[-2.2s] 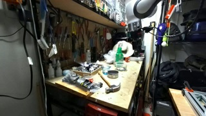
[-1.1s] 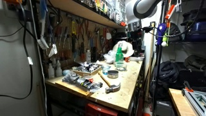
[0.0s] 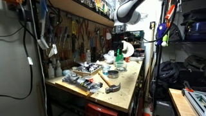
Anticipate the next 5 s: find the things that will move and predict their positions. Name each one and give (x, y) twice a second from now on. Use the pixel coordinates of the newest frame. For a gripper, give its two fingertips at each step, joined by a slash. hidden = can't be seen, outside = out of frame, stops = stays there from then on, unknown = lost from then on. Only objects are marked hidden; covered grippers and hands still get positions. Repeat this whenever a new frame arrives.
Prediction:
translucent blue cup: (106, 70) (106, 70) (106, 70) (106, 70) (106, 70) (106, 70) (106, 70) (106, 68) (107, 66) (107, 63) (109, 62)
gripper: (120, 55)/(116, 56) (116, 61)/(111, 62) (114, 63)/(109, 64) (113, 63)/(108, 64) (111, 64)/(107, 65) (110, 66)/(106, 66) (107, 67)/(106, 67) (107, 68)/(106, 68) (107, 66)/(106, 66) (108, 61)/(108, 61) (110, 59)/(110, 60)

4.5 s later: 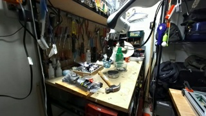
translucent blue cup: (107, 63) (109, 62) (110, 60) (112, 60) (112, 61) (112, 62) (113, 62) (114, 63) stops
gripper: (108, 61)/(108, 61) (110, 59)/(110, 60) (111, 57)/(111, 58) (112, 57)/(111, 58) (112, 58)/(112, 59) (112, 58)/(112, 59) (112, 57)/(112, 58) (112, 58)/(112, 59) (113, 59)/(114, 60) (113, 59)/(113, 60) (111, 59)/(112, 61)

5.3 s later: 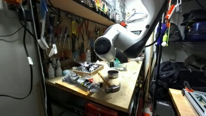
translucent blue cup: (113, 63) (113, 62) (113, 62) (113, 62) (113, 62) (112, 62) (111, 60) (110, 58) (109, 58) (111, 61) (111, 64)
gripper: (111, 59)/(112, 61) (112, 58)/(112, 59) (111, 57)/(111, 59) (111, 53)/(111, 54) (111, 51)/(111, 53) (110, 54)/(111, 55) (111, 55)/(111, 56) (108, 53)/(108, 54) (108, 54)/(108, 55) (111, 58)/(111, 59) (111, 60)/(111, 61)

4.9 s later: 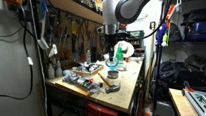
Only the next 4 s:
translucent blue cup: (112, 63) (109, 65) (106, 67) (99, 69) (94, 72) (92, 75) stops
gripper: (111, 60)/(111, 61) (111, 61)/(111, 61) (106, 62)/(106, 62) (101, 65)/(101, 65) (96, 69)/(95, 69) (95, 72)/(94, 72) (94, 72)/(92, 72) (97, 69)/(92, 70) (107, 59)/(104, 62)

